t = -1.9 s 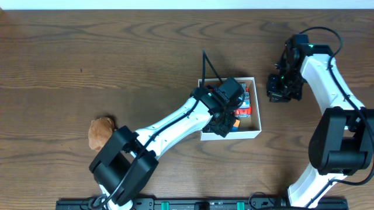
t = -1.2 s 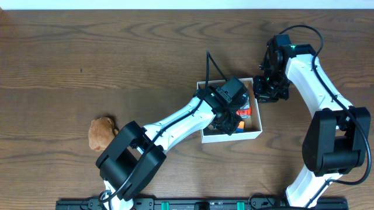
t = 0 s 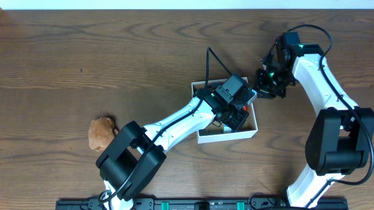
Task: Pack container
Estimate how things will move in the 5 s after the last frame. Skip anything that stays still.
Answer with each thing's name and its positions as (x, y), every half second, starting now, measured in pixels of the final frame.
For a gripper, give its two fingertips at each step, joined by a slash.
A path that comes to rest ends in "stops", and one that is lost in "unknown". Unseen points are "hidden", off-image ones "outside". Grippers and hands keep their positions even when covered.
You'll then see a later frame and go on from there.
white cardboard box: (224, 110) (222, 110) (221, 110) (219, 109) (219, 109) (219, 108) (219, 107) (219, 107) (218, 108) (215, 110) (209, 109)
small multicoloured cube: (231, 127) (229, 127) (230, 127) (227, 124) (227, 124) (230, 123) (235, 121) (237, 122) (239, 123) (236, 122) (231, 121)
red toy fire truck: (239, 101) (237, 101) (235, 100) (232, 99) (232, 99) (232, 99) (233, 99) (233, 99) (232, 99) (228, 99) (222, 98)
robot's left gripper: (241, 121)/(242, 121) (242, 119)/(243, 120) (226, 118)/(231, 121) (212, 121)/(216, 124) (209, 122)/(209, 123) (214, 119)/(215, 120) (225, 121)/(225, 121) (226, 122)/(226, 122) (228, 124)/(229, 124) (223, 120)/(232, 128) (209, 109)/(220, 118)
robot's right gripper: (252, 95)/(255, 96) (249, 93)/(252, 94) (270, 91)/(273, 93) (274, 96)/(277, 97) (259, 106)/(262, 108) (248, 110)/(251, 111) (246, 109)/(249, 111) stops

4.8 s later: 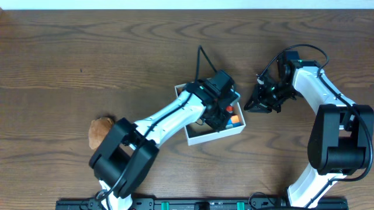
brown plush toy: (102, 134) (102, 134) (102, 134) (103, 134) (104, 134) (107, 134) (123, 102) (155, 92) (191, 110) (202, 121) (203, 122)
robot's left gripper: (215, 118)/(225, 126) (199, 103)/(211, 111) (137, 94)/(164, 102) (77, 118)/(109, 107) (91, 140)/(118, 128) (100, 139)/(112, 134) (108, 116)/(109, 115) (173, 95)/(174, 96) (197, 110)/(197, 111) (194, 121)/(194, 122) (192, 114)/(200, 125)
robot's right gripper: (246, 109)/(248, 110) (246, 109)/(248, 110) (258, 108)/(263, 110) (269, 74)/(299, 78) (276, 73)/(307, 76) (277, 75)/(305, 77) stops

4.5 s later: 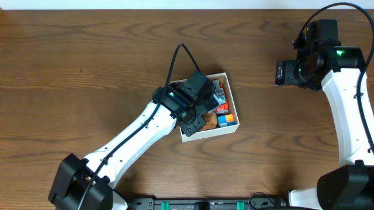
red ball: hidden hidden hidden hidden (182, 96) (182, 96) (182, 96) (186, 94) (188, 92) stops
robot's left gripper: (194, 121)/(194, 122) (192, 114)/(200, 125) (191, 115)/(199, 127) (187, 116)/(198, 132) (167, 87)/(185, 99) (126, 81)/(133, 80) (148, 92)/(148, 92) (173, 90)/(174, 90) (178, 81)/(179, 81) (176, 81)/(177, 81) (133, 68)/(159, 69)
robot's right gripper: (278, 77)/(305, 80) (278, 77)/(305, 80) (278, 77)/(305, 80) (278, 77)/(305, 80) (278, 77)/(305, 80) (277, 75)/(291, 75) (274, 82)/(276, 82) (253, 102)/(255, 102) (238, 112)/(241, 112) (237, 110)/(240, 110) (239, 85)/(260, 81)

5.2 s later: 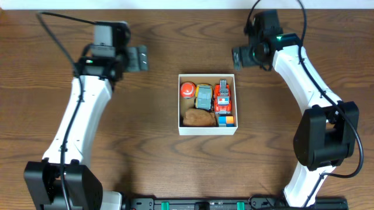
robot's left gripper: (112, 56)/(141, 54) (95, 63)/(126, 59) (92, 83)/(125, 78) (95, 126)/(126, 121) (99, 139)/(130, 134) (100, 144)/(131, 139) (100, 145)/(131, 139) (100, 145)/(131, 139) (100, 145)/(131, 139) (100, 146)/(130, 141) (103, 133)/(133, 134)
robot's right gripper: (236, 58)/(262, 54) (270, 43)/(299, 48) (289, 66)/(323, 73) (288, 118)/(321, 126) (287, 126)/(319, 134) (287, 129)/(319, 137) (286, 115)/(321, 118) (276, 117)/(310, 116) stops

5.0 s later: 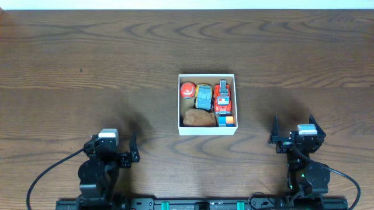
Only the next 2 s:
robot's left gripper: (103, 132)/(133, 133) (100, 120)/(132, 123) (99, 117)/(131, 119) stops

